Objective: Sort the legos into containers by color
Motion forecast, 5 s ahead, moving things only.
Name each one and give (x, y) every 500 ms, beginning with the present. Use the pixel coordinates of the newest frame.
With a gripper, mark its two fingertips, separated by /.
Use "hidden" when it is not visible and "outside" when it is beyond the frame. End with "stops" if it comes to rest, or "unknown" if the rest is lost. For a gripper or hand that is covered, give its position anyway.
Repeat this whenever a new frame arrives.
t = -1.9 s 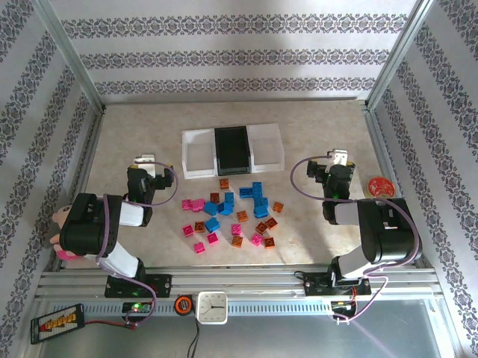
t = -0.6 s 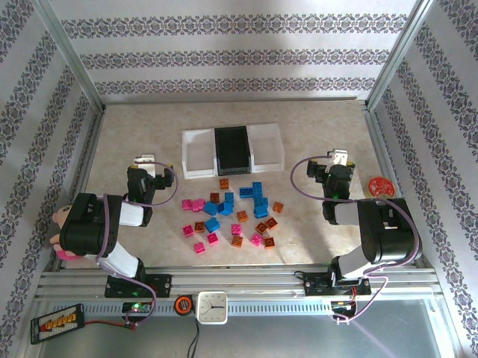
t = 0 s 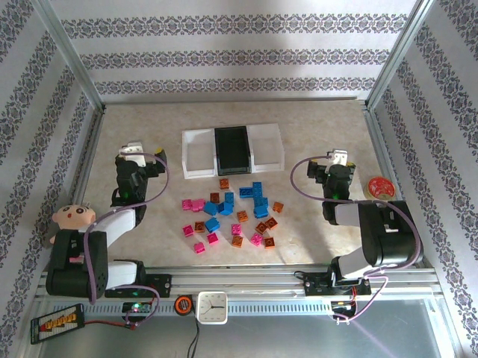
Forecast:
orange lego brick: (278, 207) (278, 207) (278, 207) (278, 207) (278, 207) hidden hidden hidden (265, 148) stops
robot's left gripper: (130, 152)/(158, 150) (125, 161)/(142, 146) (153, 158)/(163, 149) (175, 168)/(184, 162) (184, 154)/(188, 152) (175, 143)/(186, 137) (157, 159)/(175, 149) (152, 172)/(168, 161) (162, 183)/(177, 174) (175, 202)/(193, 197) (177, 221)/(194, 220)
robot's right gripper: (316, 159)/(342, 163) (322, 146)/(347, 158) (286, 170)/(311, 175) (275, 186)/(301, 188) (276, 194)/(300, 195) (274, 203)/(292, 205) (273, 206)/(282, 208) (267, 155)/(274, 156) (262, 144)/(276, 146) (263, 151)/(280, 154) (268, 162)/(286, 164)

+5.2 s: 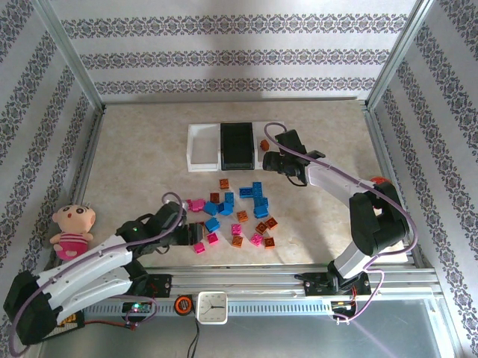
pink lego brick: (199, 248) hidden hidden hidden hidden (206, 153) stops
blue lego brick: (261, 202) (261, 202) (261, 202) (261, 202) (261, 202) (261, 202) (261, 202) (267, 202) (271, 202) stops
robot's left gripper: (181, 232)/(199, 232) (191, 245)/(207, 250) (196, 246)/(204, 249) (194, 189)/(202, 189) (200, 149)/(207, 148) (194, 145)/(213, 141) (180, 168)/(202, 162) (176, 173)/(199, 166) (176, 175)/(198, 168) (175, 177)/(198, 171) (175, 179)/(198, 173)
robot's right gripper: (269, 162)/(287, 165) (271, 160)/(288, 164) (272, 161)/(289, 164) (273, 165)/(291, 168) (274, 178)/(292, 181) (260, 189)/(279, 190) (251, 194)/(267, 192) (261, 196)/(274, 193) (257, 189)/(272, 186) (258, 189)/(276, 185) (252, 203)/(271, 197)

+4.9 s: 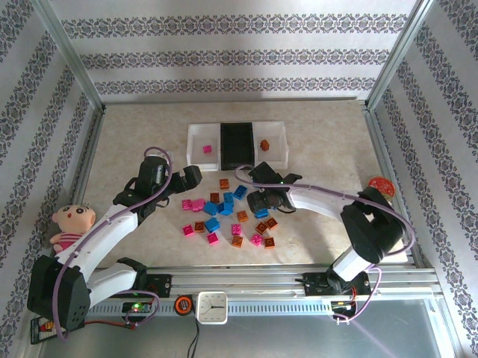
blue lego brick: (261, 212) hidden hidden hidden hidden hidden (234, 148) (234, 148) (234, 148) hidden hidden
robot's left gripper: (175, 179)/(198, 173) (175, 181)/(197, 174) (174, 181)/(196, 174) (171, 180)/(193, 173) (170, 184)/(193, 177) (171, 184)/(193, 178) (172, 190)/(194, 184) (172, 191)/(194, 184) (172, 191)/(194, 185) (172, 191)/(194, 185) (175, 199)/(195, 193)
robot's right gripper: (255, 203)/(273, 197) (253, 211)/(268, 206) (257, 207)/(266, 204) (256, 149)/(266, 148) (231, 143)/(240, 142) (230, 146)/(249, 142) (262, 194)/(283, 193) (262, 197)/(281, 200) (265, 198)/(275, 199) (230, 150)/(240, 149) (228, 138)/(246, 139)

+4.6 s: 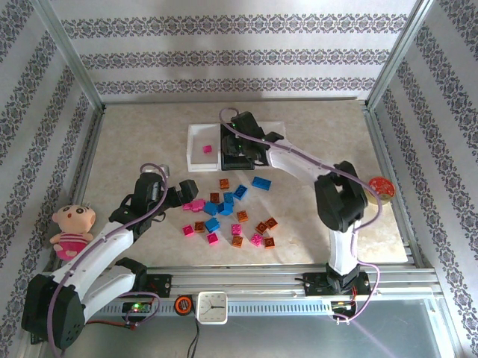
pink lego brick: (187, 230) (187, 230) (187, 230) hidden hidden hidden hidden hidden hidden hidden (208, 157)
robot's left gripper: (173, 192)/(194, 186) (176, 200)/(195, 195) (173, 202)/(188, 198) (178, 235)/(196, 234) (177, 236)/(193, 236) (179, 224)/(195, 224) (179, 227)/(194, 227) (179, 227)/(195, 227) (182, 233)/(191, 233) (196, 175)/(203, 174) (202, 145)/(212, 144)
robot's right gripper: (229, 145)/(239, 144) (229, 139)/(247, 140) (240, 149)/(259, 149) (247, 156)/(266, 158) (250, 153)/(269, 155) (251, 153)/(270, 155) (250, 155)/(269, 157) (251, 156)/(270, 158) (252, 157)/(270, 160) (256, 161)/(275, 163) (259, 181)/(278, 183)

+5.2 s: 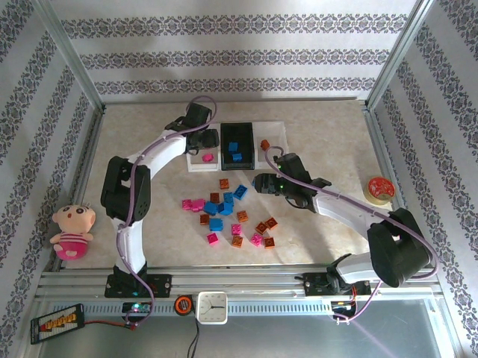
pink lego brick: (212, 238) (212, 238) (212, 238) hidden hidden hidden hidden hidden (204, 151) stops
robot's left gripper: (198, 142)/(213, 140) (185, 174)/(203, 172) (205, 227)/(222, 232) (209, 237)/(222, 244) (212, 237)/(218, 241) (198, 165)/(206, 165) (199, 146)/(212, 145) (194, 139)/(217, 136) (175, 183)/(198, 179) (169, 187)/(193, 182) (168, 190)/(192, 185)
robot's right gripper: (259, 182)/(277, 183) (258, 179)/(277, 180) (258, 182)/(276, 183) (259, 184)/(278, 184) (259, 183)/(278, 184) (259, 183)/(278, 184) (260, 185)/(279, 185) (249, 198)/(268, 195) (236, 213)/(253, 206) (239, 216)/(251, 211) (251, 188)/(257, 186)

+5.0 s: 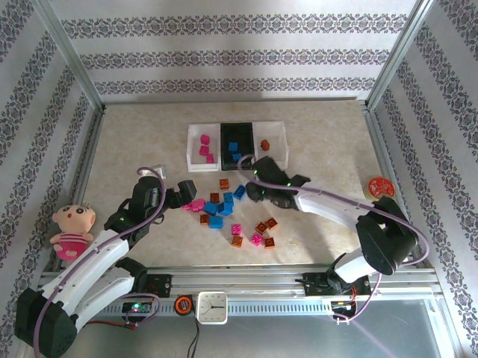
orange lego brick: (269, 242) (269, 242) (269, 242) (269, 242) (269, 242) hidden hidden hidden hidden (264, 135) (264, 135)
robot's left gripper: (168, 190)/(192, 185) (169, 195)/(192, 190) (169, 198)/(192, 192) (169, 198)/(192, 192) (169, 201)/(192, 195) stops
robot's right gripper: (251, 189)/(257, 188) (267, 145)/(273, 146) (261, 145)/(280, 147) (259, 193)/(278, 191) (262, 230)/(281, 224) (261, 247)/(277, 240) (266, 241)/(273, 238) (263, 159)/(270, 159) (260, 142)/(276, 143) (257, 172)/(277, 171) (252, 229)/(269, 222)

